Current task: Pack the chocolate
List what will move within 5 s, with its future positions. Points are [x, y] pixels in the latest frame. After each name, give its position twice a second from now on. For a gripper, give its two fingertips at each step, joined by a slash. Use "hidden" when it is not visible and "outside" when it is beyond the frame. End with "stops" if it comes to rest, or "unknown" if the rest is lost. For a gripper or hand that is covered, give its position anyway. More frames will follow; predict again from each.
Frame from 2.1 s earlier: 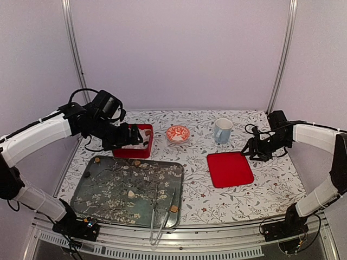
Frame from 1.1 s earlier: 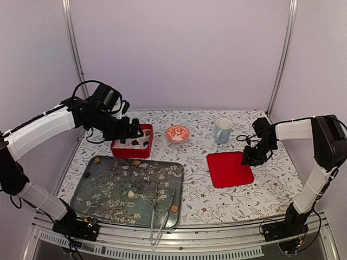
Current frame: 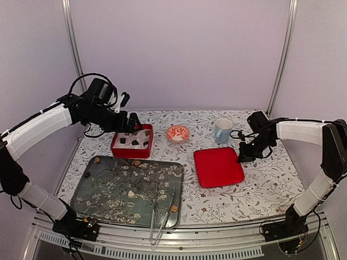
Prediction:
red square lid: [218, 167] [209, 158] [205, 174] [206, 174] [206, 175] [206, 175] [206, 163] [170, 128] [150, 120] [140, 126] [134, 130]
robot's left gripper: [123, 128]/[142, 128] [146, 131]/[157, 154] [176, 150]/[176, 183] [184, 172]/[182, 183] [186, 171]/[184, 180] [180, 173]/[179, 179] [176, 170]/[176, 172] [154, 135]/[155, 137] [135, 122]/[135, 121] [125, 123]/[125, 122] [120, 128]/[121, 128]
robot's right gripper: [238, 161]/[238, 161] [227, 158]/[227, 158] [219, 171]/[219, 171] [215, 174]/[215, 174] [213, 173]/[213, 173] [213, 173]/[213, 173] [208, 163]/[214, 168] [227, 111]/[231, 122] [203, 114]/[208, 125] [173, 122]/[182, 131] [156, 130]/[164, 136]

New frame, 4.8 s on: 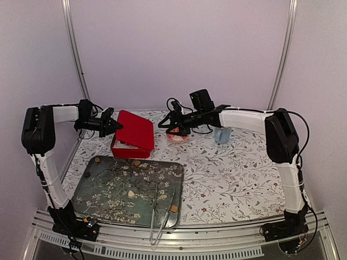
red square lid: [135, 130] [131, 129] [128, 131] [127, 134] [127, 135] [132, 135] [140, 135] [149, 134] [154, 134] [160, 134] [167, 134]
red chocolate box: [133, 142] [129, 141] [127, 141] [127, 141] [127, 141] [132, 141] [140, 141] [149, 140] [154, 140] [160, 139] [167, 140]
orange patterned bowl: [178, 134] [178, 134] [178, 134] [178, 134] [178, 134] [178, 134] [178, 134] [181, 134] [185, 134] [192, 134] [198, 134]
robot's left gripper: [122, 128]/[122, 127] [117, 129]/[117, 128] [113, 132]/[114, 131] [107, 135]/[109, 132] [100, 139]/[107, 132] [109, 138]/[116, 131] [122, 140]/[129, 135] [131, 141]/[138, 135] [135, 139]/[141, 135] [141, 139]/[147, 134] [150, 140]/[157, 136]
robot's right gripper: [159, 126]/[167, 133] [153, 140]/[161, 146] [149, 137]/[157, 144] [148, 137]/[155, 144] [148, 137]/[155, 144] [149, 136]/[159, 142] [154, 135]/[164, 140] [159, 132]/[169, 135] [166, 132]/[177, 136] [170, 125]/[180, 128] [178, 128]/[188, 131]

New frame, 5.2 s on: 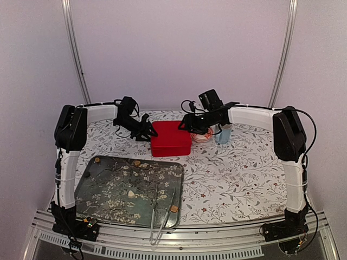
red square lid: [171, 134] [171, 134] [171, 134] [170, 134] [168, 133] [165, 133] stops
red chocolate box: [171, 140] [171, 140] [171, 140] [170, 140] [168, 140] [165, 139] stops
robot's left gripper: [151, 141]/[157, 136] [149, 140]/[154, 137] [146, 139]/[150, 136] [138, 142]/[147, 137] [141, 133]/[149, 126] [143, 140]/[152, 133] [145, 141]/[152, 138] [146, 144]/[152, 142] [144, 142]/[154, 138] [146, 133]/[153, 129] [145, 130]/[149, 128]
robot's right gripper: [179, 128]/[189, 131] [181, 133]/[191, 135] [180, 136]/[192, 139] [178, 142]/[192, 145] [175, 139]/[189, 143] [169, 142]/[183, 143] [168, 143]/[183, 142] [169, 145]/[184, 143] stops

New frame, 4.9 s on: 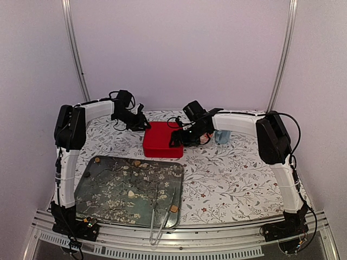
robot's left gripper: [145, 130]/[150, 128] [137, 118]/[144, 115] [149, 104]/[150, 104] [149, 124]/[151, 124] [169, 115]/[171, 116] [179, 125]/[180, 125] [176, 124]/[178, 124] [169, 102]/[172, 102] [167, 123]/[169, 123] [151, 106]/[153, 106] [148, 127]/[150, 127]
robot's right gripper: [169, 146]/[184, 145] [169, 134]/[186, 134] [179, 127]/[196, 128] [183, 130]/[200, 132] [189, 130]/[206, 132] [197, 130]/[214, 133] [197, 129]/[214, 133] [196, 128]/[212, 132] stops

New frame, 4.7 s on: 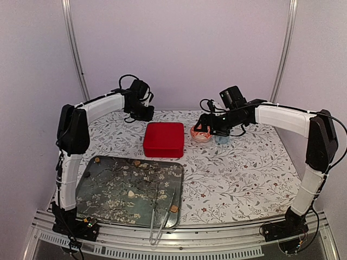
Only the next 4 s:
robot's left gripper: [149, 119]/[151, 119] [147, 126]/[149, 126] [142, 122]/[144, 123] [143, 146]/[145, 146] [145, 136]/[147, 136] [143, 145]/[146, 146] [133, 115]/[152, 117] [110, 110]/[128, 106] [105, 146]/[122, 141]
robot's right gripper: [195, 129]/[211, 133] [194, 129]/[210, 133] [192, 129]/[207, 132] [189, 132]/[204, 136] [189, 132]/[204, 135] [189, 132]/[204, 135] [196, 118]/[211, 121] [229, 106]/[243, 111] [236, 137]/[249, 142]

